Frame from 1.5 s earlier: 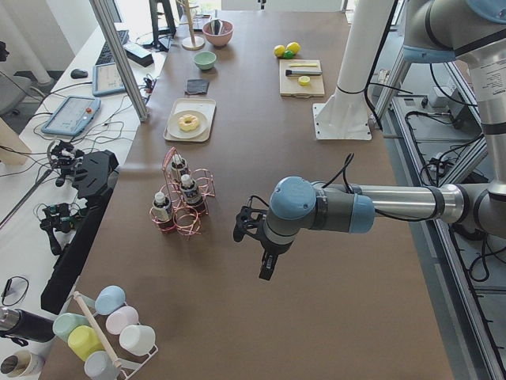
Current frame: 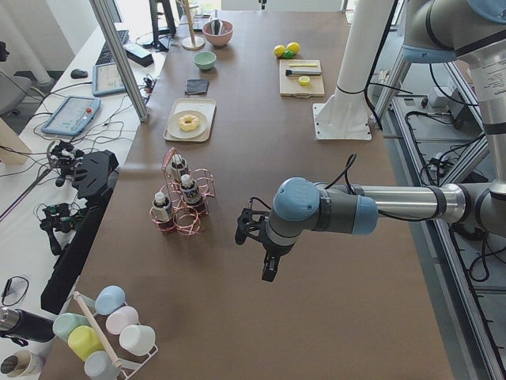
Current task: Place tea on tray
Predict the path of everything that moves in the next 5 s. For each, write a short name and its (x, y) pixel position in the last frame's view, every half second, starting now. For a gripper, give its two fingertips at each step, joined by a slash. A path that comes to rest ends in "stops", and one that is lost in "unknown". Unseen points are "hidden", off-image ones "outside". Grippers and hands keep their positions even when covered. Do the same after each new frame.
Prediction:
robot's left gripper: (266, 275)/(273, 246) (262, 271)/(269, 243) (251, 257)/(259, 229) (230, 227)/(238, 202) (206, 200)/(217, 178) (196, 184)/(207, 165) (186, 182)/(196, 164) (183, 184)/(194, 168) (181, 187)/(190, 171) (180, 187)/(188, 173) (182, 187)/(188, 177)

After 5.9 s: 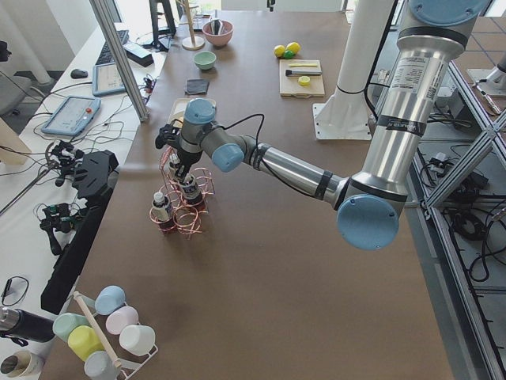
tea bottle with white cap: (191, 192) (196, 177) (201, 163) (218, 144) (243, 121) (256, 110) (261, 105) (264, 104) (266, 105) stops
robot's left gripper: (183, 181)/(186, 175) (179, 176)/(183, 169) (184, 154)/(188, 147) (207, 130)/(210, 123) (236, 107)/(237, 102) (252, 92)/(253, 87) (258, 88)/(258, 84) (261, 90)/(262, 86) stops

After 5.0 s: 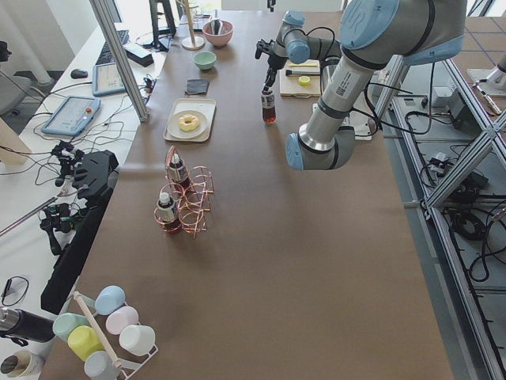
robot's left gripper: (265, 92)/(265, 87) (265, 93)/(266, 86) (265, 92)/(267, 81) (254, 98)/(255, 87) (236, 121)/(241, 108) (218, 150)/(228, 135) (207, 186)/(219, 168) (213, 202)/(225, 184) (220, 205)/(231, 185) stops
robot's right gripper: (270, 13)/(267, 9) (271, 13)/(267, 9) (267, 11)/(264, 7) (259, 7)/(257, 4) (251, 19)/(250, 15) (255, 43)/(255, 39) (268, 64)/(269, 57) (271, 79)/(272, 71) (269, 88)/(269, 79) (268, 91)/(269, 83) (269, 92)/(269, 86)

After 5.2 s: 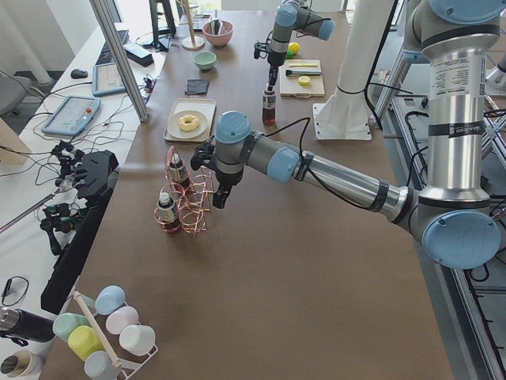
tea bottle with white cap: (269, 106) (262, 101) (252, 95) (227, 91) (201, 87) (197, 87) (193, 89) stops
robot's left gripper: (221, 206)/(233, 185) (222, 207)/(234, 187) (229, 219)/(240, 197) (233, 226)/(243, 202) (234, 227)/(243, 203) (233, 228)/(242, 204) (233, 228)/(242, 204) stops
robot's right gripper: (269, 92)/(269, 86) (269, 90)/(268, 87) (258, 81)/(257, 77) (232, 67)/(232, 63) (202, 71)/(202, 67) (188, 72)/(189, 68) (187, 74)/(188, 70) (188, 75)/(189, 71) stops

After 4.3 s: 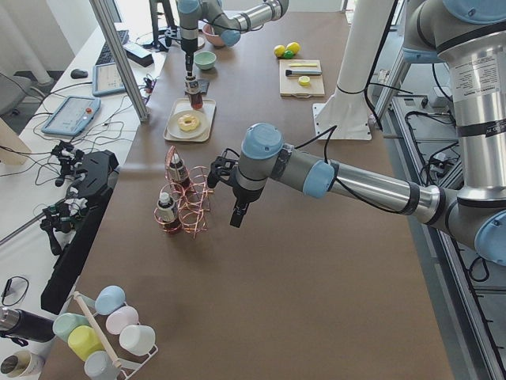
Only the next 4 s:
robot's left gripper: (235, 224)/(245, 200) (235, 224)/(244, 200) (235, 224)/(244, 201) (237, 227)/(246, 203) (242, 232)/(249, 208) (242, 234)/(249, 208) (251, 257)/(260, 230) (253, 281)/(259, 251) (252, 284)/(258, 253)
robot's right gripper: (189, 76)/(190, 72) (190, 78)/(191, 72) (190, 73)/(192, 63) (210, 49)/(211, 41) (235, 18)/(233, 10) (248, 4)/outside (249, 7)/(244, 1) (249, 2)/outside outside

